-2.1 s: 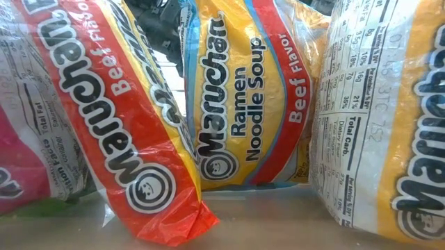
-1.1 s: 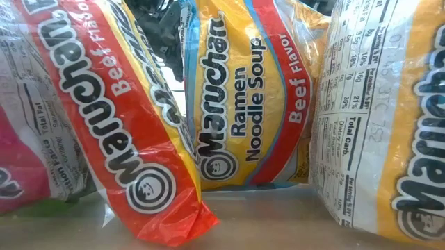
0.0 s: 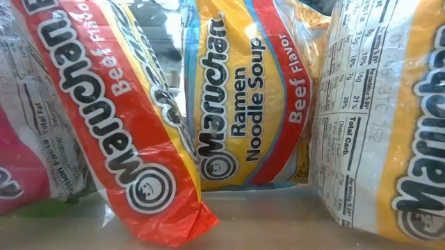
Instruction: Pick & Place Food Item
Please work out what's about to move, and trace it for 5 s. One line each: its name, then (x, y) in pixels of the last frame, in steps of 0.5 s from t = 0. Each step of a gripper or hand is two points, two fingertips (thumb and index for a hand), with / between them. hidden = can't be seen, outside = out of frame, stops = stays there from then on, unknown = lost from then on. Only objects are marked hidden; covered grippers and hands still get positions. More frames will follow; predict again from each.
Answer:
left robot hand: (159, 45)/(177, 69) (143, 28)/(160, 54) outside outside outside outside outside outside outside (174, 67)/(176, 86) (179, 52)/(173, 71)
robot's left gripper: (169, 63)/(179, 58) (156, 87)/(169, 83) (150, 97)/(163, 92) (156, 117)/(171, 115) (161, 121)/(176, 120) (163, 121)/(177, 120) (162, 122)/(178, 121) (162, 122)/(178, 121) (162, 121)/(180, 121) (162, 103)/(180, 100) (171, 69)/(183, 57)

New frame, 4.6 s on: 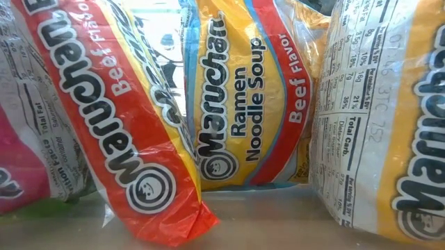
left robot hand: (174, 67)/(176, 86) (181, 49)/(172, 67) (181, 47)/(179, 60) (177, 35)/(179, 48) (173, 23)/(179, 37) (172, 19)/(179, 33) stops
robot's left gripper: (163, 97)/(180, 93) (173, 64)/(184, 51) (178, 57)/(183, 49) (184, 49)/(184, 40) (178, 33)/(171, 23) stops
robot's right gripper: (250, 71)/(242, 85) (250, 71)/(242, 85) (250, 71)/(242, 85) (254, 75)/(245, 88) (286, 51)/(270, 72) (332, 7)/(312, 49) (355, 71)/(357, 79) (354, 112)/(357, 119) (340, 117)/(344, 138) (336, 109)/(341, 136) (331, 92)/(336, 127)

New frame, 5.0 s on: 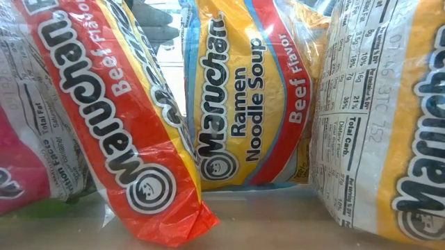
left robot hand: (172, 19)/(179, 33) (172, 19)/(179, 33) (172, 19)/(179, 33) (172, 19)/(179, 33) (172, 19)/(179, 33) (172, 19)/(179, 33) (172, 19)/(179, 33) (172, 19)/(179, 33) (172, 19)/(179, 33) (176, 23)/(183, 37) (182, 29)/(189, 43)
robot's left gripper: (178, 32)/(171, 21) (178, 32)/(171, 21) (178, 32)/(171, 21) (179, 32)/(171, 21) (178, 32)/(171, 21) (178, 32)/(171, 21) (178, 32)/(171, 21) (178, 32)/(171, 21) (178, 32)/(171, 21) (181, 34)/(176, 22) (184, 41)/(182, 30)
robot's right gripper: (331, 92)/(336, 127) (331, 126)/(342, 151) (322, 145)/(334, 165) (321, 151)/(328, 161) (320, 152)/(321, 155) (303, 134)/(303, 134) (288, 114)/(288, 115) (273, 92)/(273, 92) (259, 72)/(259, 72) (248, 53)/(248, 53) (238, 43)/(238, 43)

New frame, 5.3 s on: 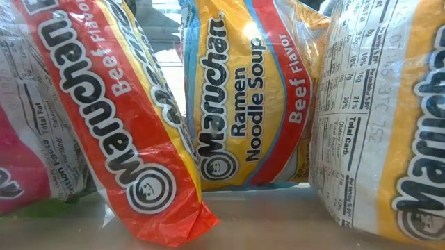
red and white ramen packet: (207, 59) (208, 59) (209, 59) hidden hidden hidden hidden hidden hidden (196, 64) (186, 35)
left robot hand: (182, 29)/(189, 43) (181, 47)/(180, 59) (181, 51)/(179, 64) (184, 50)/(184, 67) (185, 51)/(186, 67) (185, 51)/(186, 67) (185, 51)/(186, 66) (185, 51)/(186, 66) (185, 51)/(186, 65) (184, 43)/(172, 66) (172, 19)/(158, 46)
robot's left gripper: (184, 40)/(183, 29) (179, 56)/(178, 47) (177, 63)/(176, 54) (184, 68)/(182, 55) (189, 70)/(188, 57) (189, 66)/(189, 61) (189, 63)/(189, 63) (189, 63)/(189, 63) (189, 62)/(189, 62) (188, 56)/(188, 56) outside
robot's right gripper: (232, 41)/(233, 41) (229, 42)/(229, 42) (229, 40)/(229, 41) (228, 39)/(228, 40) (228, 39)/(228, 40) (228, 39)/(228, 40) (228, 39)/(228, 40) (229, 40)/(230, 43) (230, 41)/(233, 49) (246, 11)/(249, 22) (269, 41)/(272, 45)

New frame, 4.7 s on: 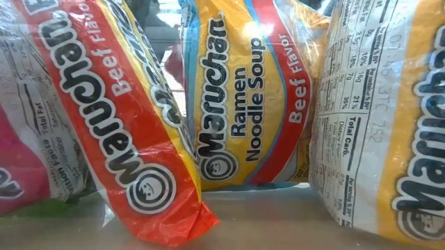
red and white ramen packet: (196, 64) (179, 15) (174, 7) (177, 15) (174, 42) (174, 53) (178, 64) (181, 68) stops
red beef ramen packet: (117, 104) (117, 104) (117, 104) (117, 104) (122, 105) (125, 105) (132, 109) stops
left robot hand: (184, 38)/(165, 66) (163, 7)/(153, 32) (156, 1)/(146, 21) (149, 0)/(138, 6) outside outside outside outside outside outside outside
robot's left gripper: (188, 39)/(188, 39) outside outside outside outside outside (199, 11)/(199, 11) (208, 25)/(208, 25) (220, 32)/(210, 11) (235, 19)/outside (244, 26)/(237, 6)
robot's right gripper: (257, 19)/(260, 26) (271, 44)/(274, 47) (274, 51)/(277, 54) stops

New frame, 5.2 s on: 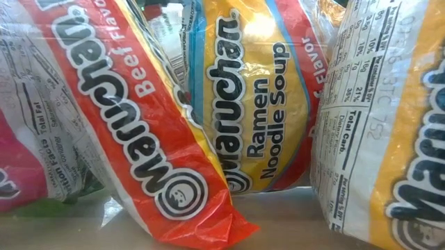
robot's left gripper: (238, 31)/(229, 10) (226, 43)/(215, 22) (226, 34)/(208, 2) (236, 2)/outside (206, 18)/(202, 1) (168, 89)/(171, 84) (166, 98)/(168, 93) (172, 91)/(174, 85) stops
robot's right gripper: (273, 50)/(276, 53) (273, 50)/(276, 53) (273, 50)/(276, 53) (274, 51)/(276, 53) (281, 59)/(283, 60) (287, 64)/(288, 66) (318, 66)/(317, 69) (379, 78)/(377, 81) (432, 54)/(431, 62) outside outside

